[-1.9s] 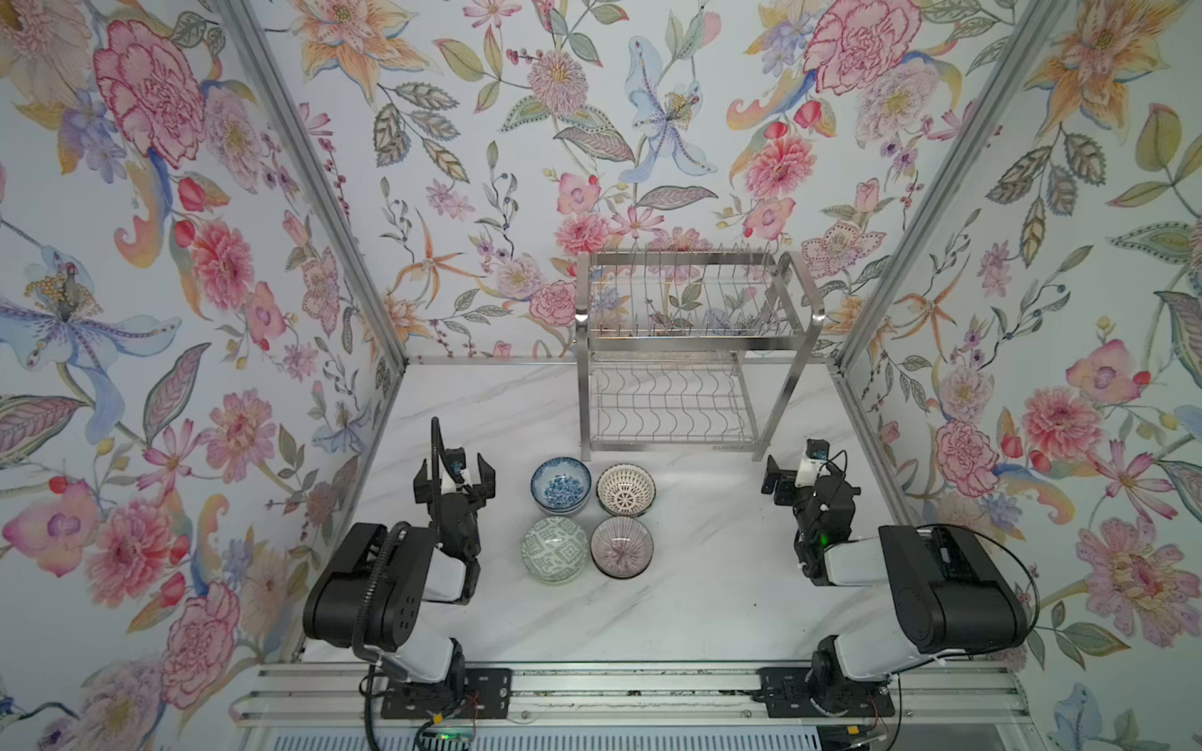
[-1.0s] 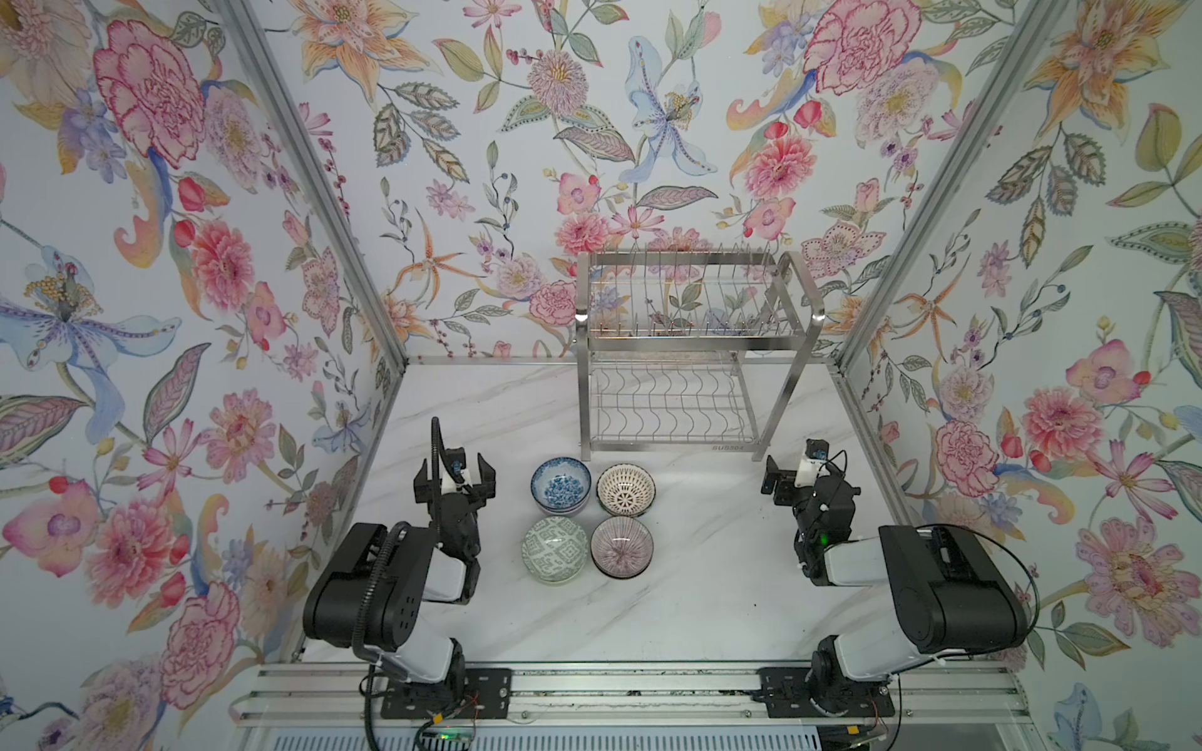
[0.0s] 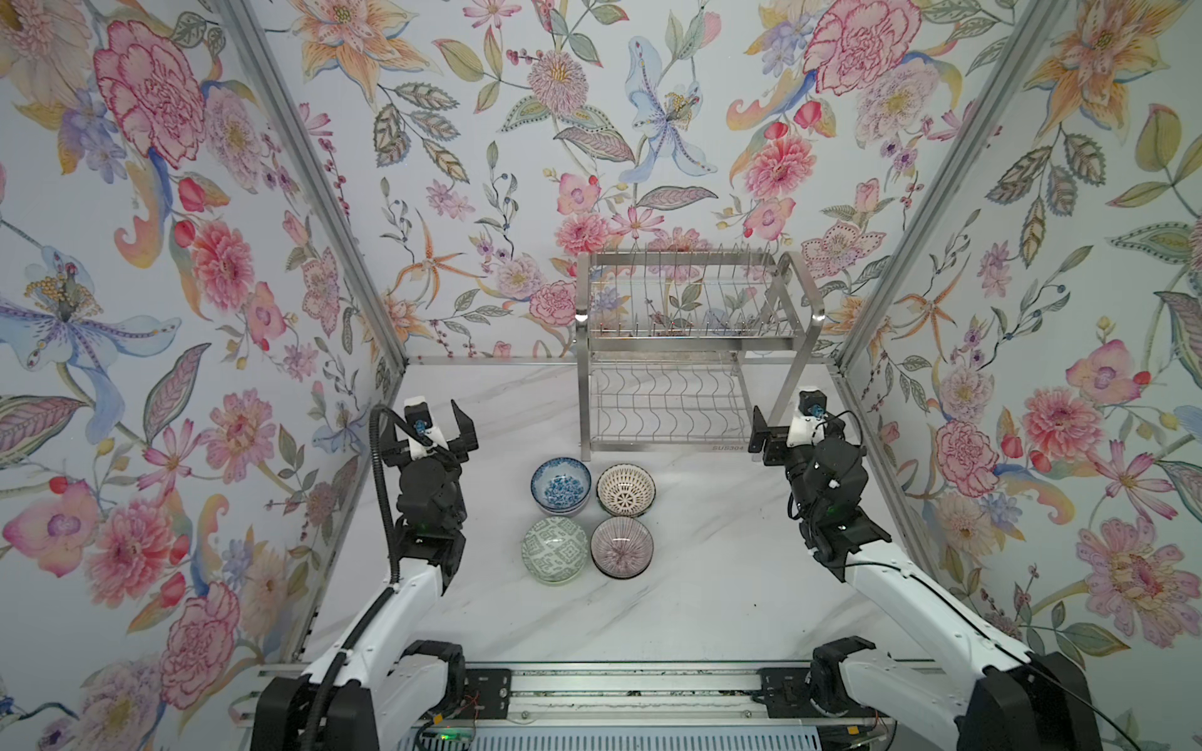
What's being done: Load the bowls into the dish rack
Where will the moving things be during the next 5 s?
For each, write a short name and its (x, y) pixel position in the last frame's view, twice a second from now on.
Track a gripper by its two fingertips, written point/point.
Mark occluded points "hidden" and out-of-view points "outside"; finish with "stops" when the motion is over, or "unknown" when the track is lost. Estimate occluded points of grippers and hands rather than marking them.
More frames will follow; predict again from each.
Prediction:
robot's left gripper: (395, 416)/(453, 402) (467, 421)/(519, 424) (498, 455)/(545, 462) (521, 471)/(546, 474) (529, 475)/(541, 477) (533, 476)/(540, 477) (533, 472)/(536, 473) (517, 471)/(537, 473) (520, 471)/(539, 473) stops

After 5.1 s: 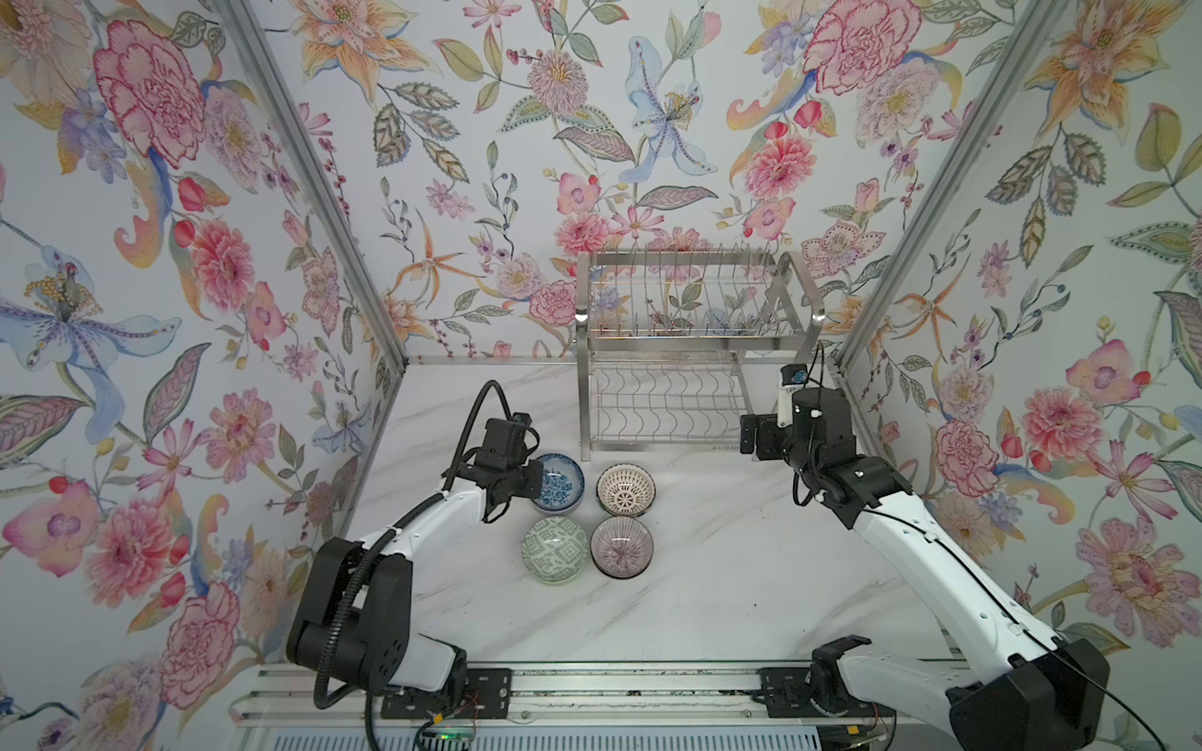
blue floral bowl: (556, 481) (556, 432) (629, 422) (670, 420) (678, 415) (681, 415) (688, 432) (693, 447) hidden hidden hidden
robot's left gripper: (528, 473)/(531, 474) (531, 421)/(534, 421) (602, 405)/(605, 406) (647, 397)/(650, 399) (652, 394)/(655, 396) (654, 394)/(657, 396) (584, 374)/(636, 396) (511, 382)/(567, 394) (494, 396)/(549, 406) (487, 397)/(542, 407) (484, 397)/(538, 406)
robot's right gripper: (744, 419)/(797, 417) (739, 419)/(792, 415) (711, 405)/(758, 398) (678, 412)/(722, 406) (691, 409)/(718, 408) (700, 409)/(705, 409) (699, 419)/(703, 417) (719, 420)/(722, 417) (716, 408)/(717, 405) (725, 383)/(726, 380) (716, 374)/(717, 372)

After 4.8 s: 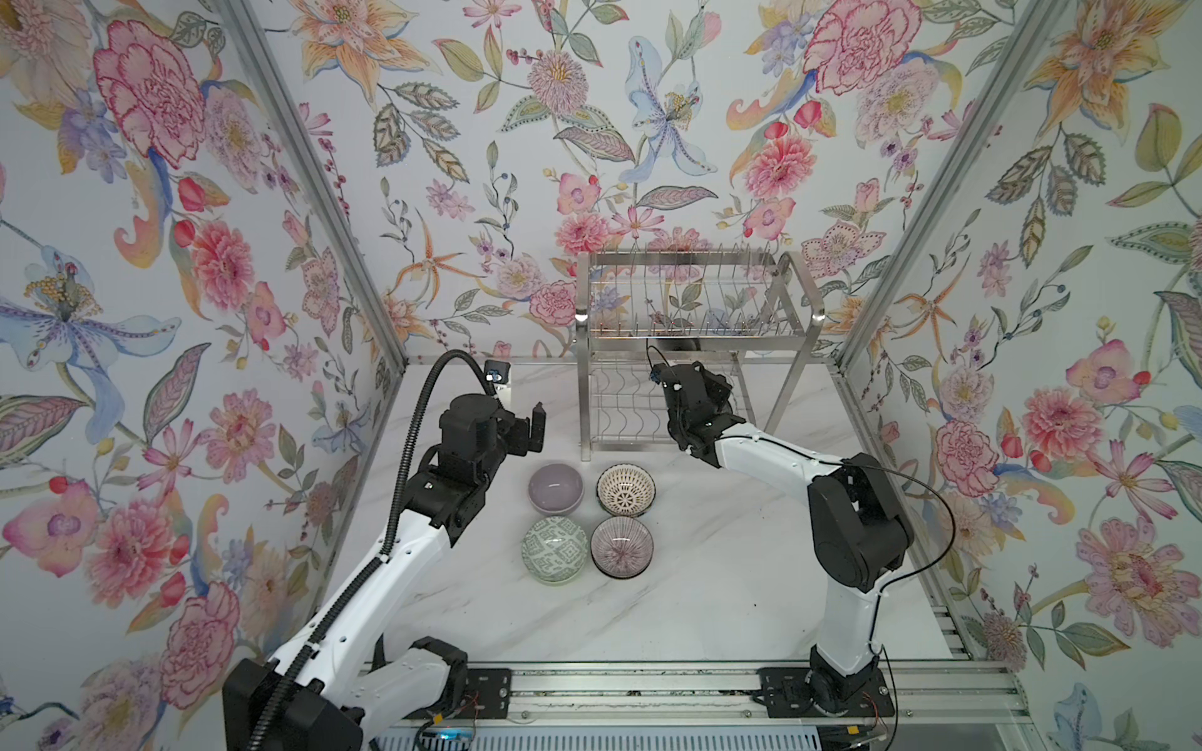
robot's right gripper: (720, 380)/(722, 377) (720, 364)/(721, 361) (726, 353)/(727, 351) (736, 350)/(737, 348) (738, 351)/(739, 348) (737, 348)/(738, 345) (735, 350)/(736, 348) (735, 352)/(736, 350) (736, 354)/(737, 352) (730, 360)/(735, 355) (725, 362)/(730, 356)

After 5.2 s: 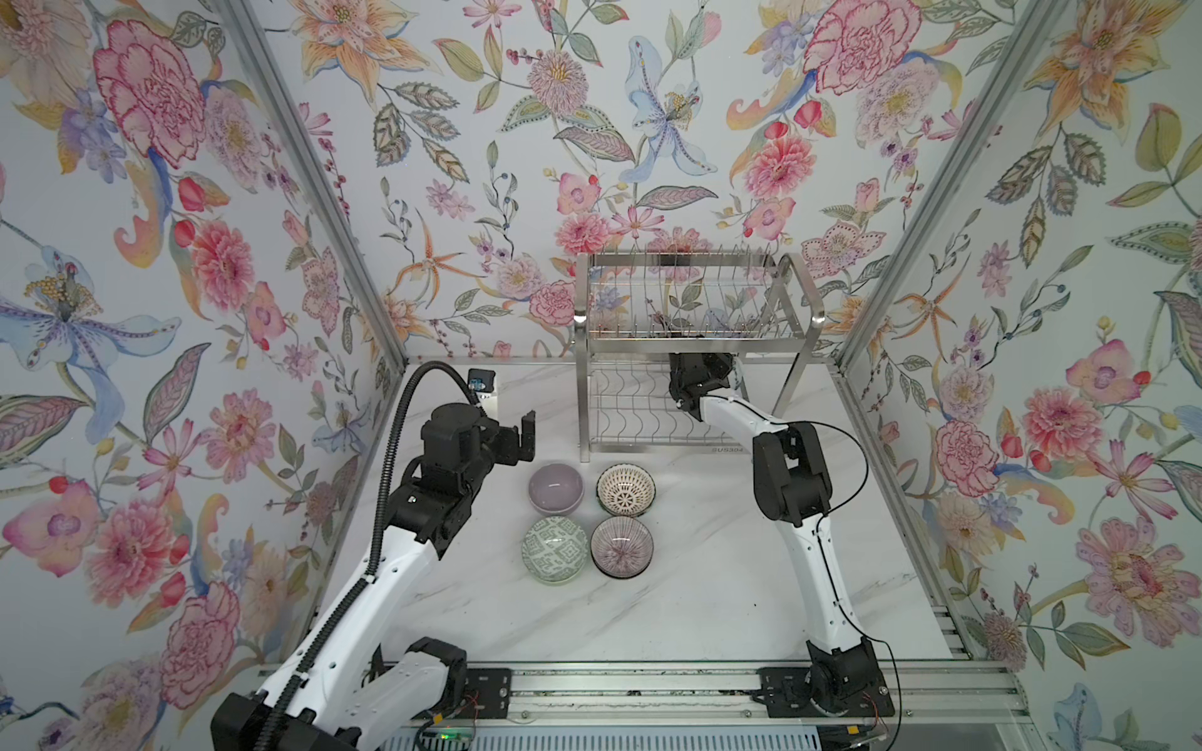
robot's left gripper: (479, 407)/(533, 415) (479, 411)/(533, 418) (478, 415)/(532, 422) (475, 420)/(529, 426) (477, 422)/(530, 428) (483, 435)/(535, 439) (490, 460)/(540, 464) (512, 472)/(557, 477) (518, 480)/(561, 484) (524, 485)/(556, 488) (532, 485)/(537, 485)
robot's right gripper: (725, 361)/(730, 355) (731, 364)/(740, 353) (707, 368)/(733, 340) (673, 398)/(698, 366) (672, 414)/(711, 381) (728, 410)/(785, 401) (734, 425)/(791, 421) stops

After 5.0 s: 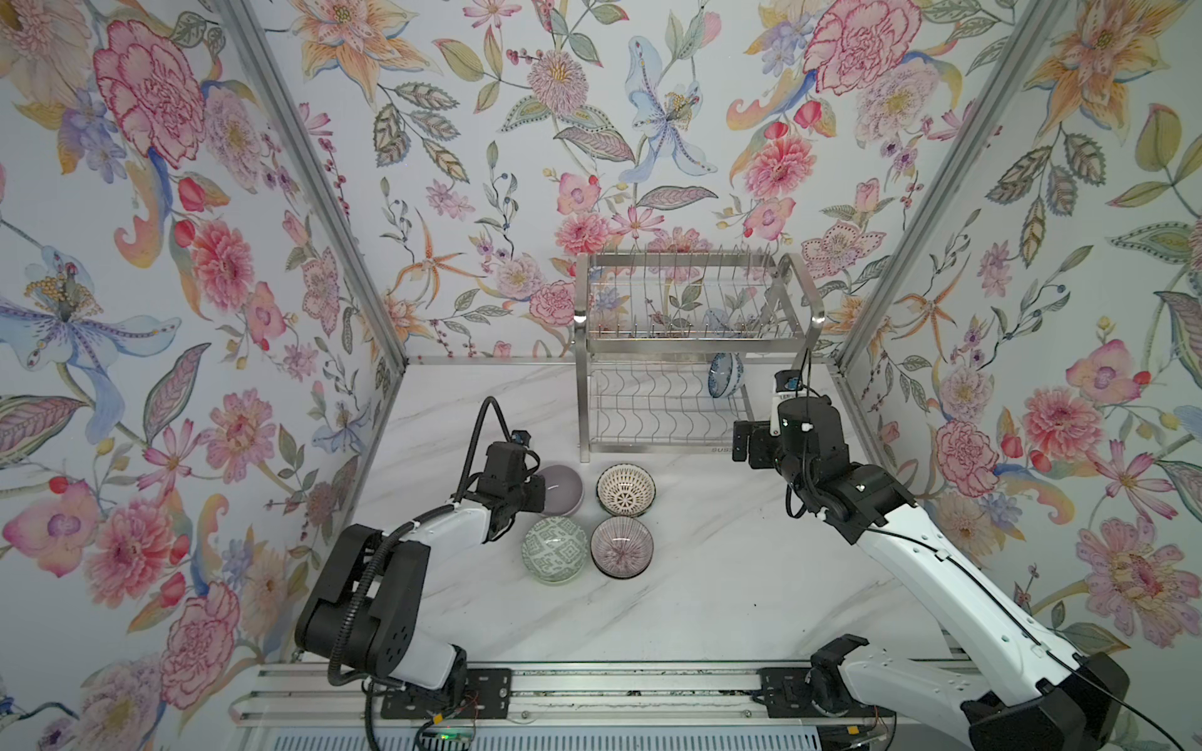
plain lavender bowl: (556, 490) (530, 483) (566, 453) (601, 452) (639, 440) (652, 441) (660, 446) (674, 445) (696, 438) (711, 429) (717, 413)
robot's left gripper: (532, 485)/(537, 485) (504, 478)/(508, 478) (531, 432)/(535, 433) (575, 436)/(579, 437) (615, 419)/(619, 421) (624, 416)/(628, 418) (626, 416)/(632, 418) (591, 405)/(642, 429) (509, 391)/(566, 401) (496, 393)/(553, 399) (495, 390)/(551, 398)
robot's right gripper: (737, 424)/(794, 422) (736, 427)/(792, 424) (715, 426)/(768, 420) (673, 431)/(719, 416) (654, 437)/(690, 428) (663, 438)/(683, 435) (680, 431)/(684, 431) (699, 433)/(703, 432) (741, 419)/(744, 416) (723, 405)/(725, 402) (728, 386)/(729, 383)

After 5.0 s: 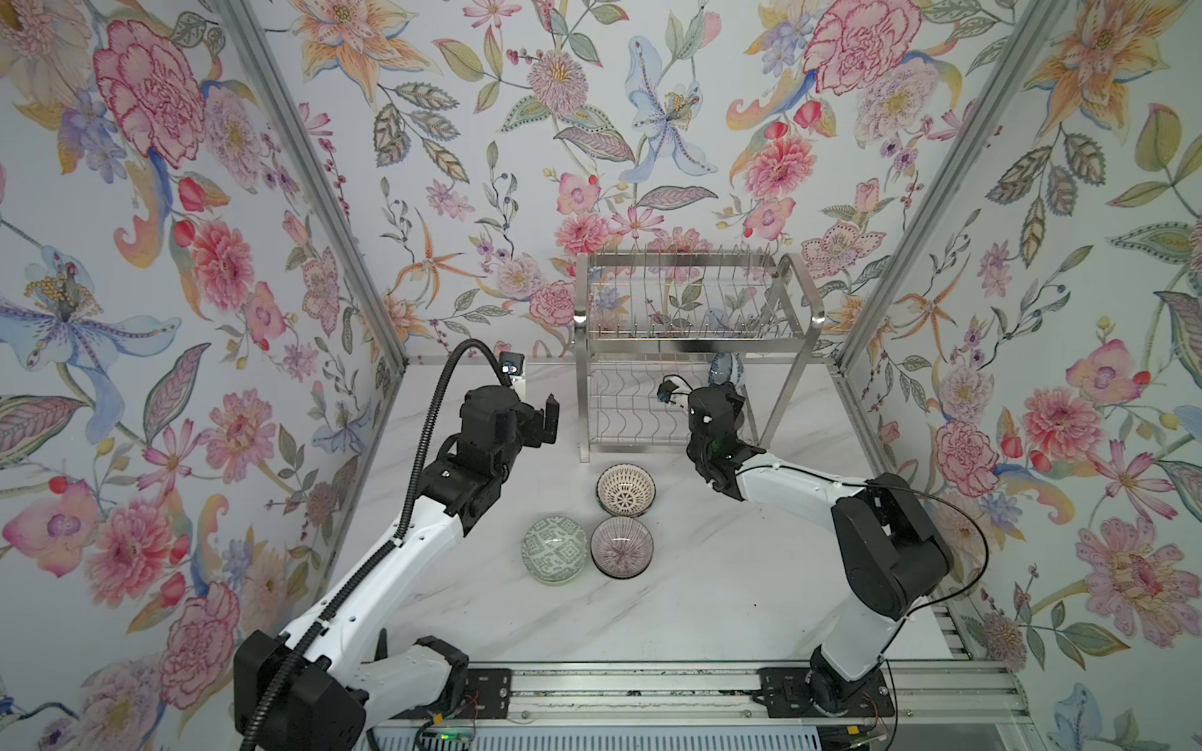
plain lavender bowl: (717, 413) (725, 404) (734, 400) stops
robot's left gripper: (495, 390)/(551, 398) (492, 389)/(548, 398) (487, 391)/(543, 400) (489, 394)/(545, 403) (489, 396)/(545, 404) (482, 396)/(539, 404) (475, 400)/(532, 407) (469, 403)/(526, 410) stops

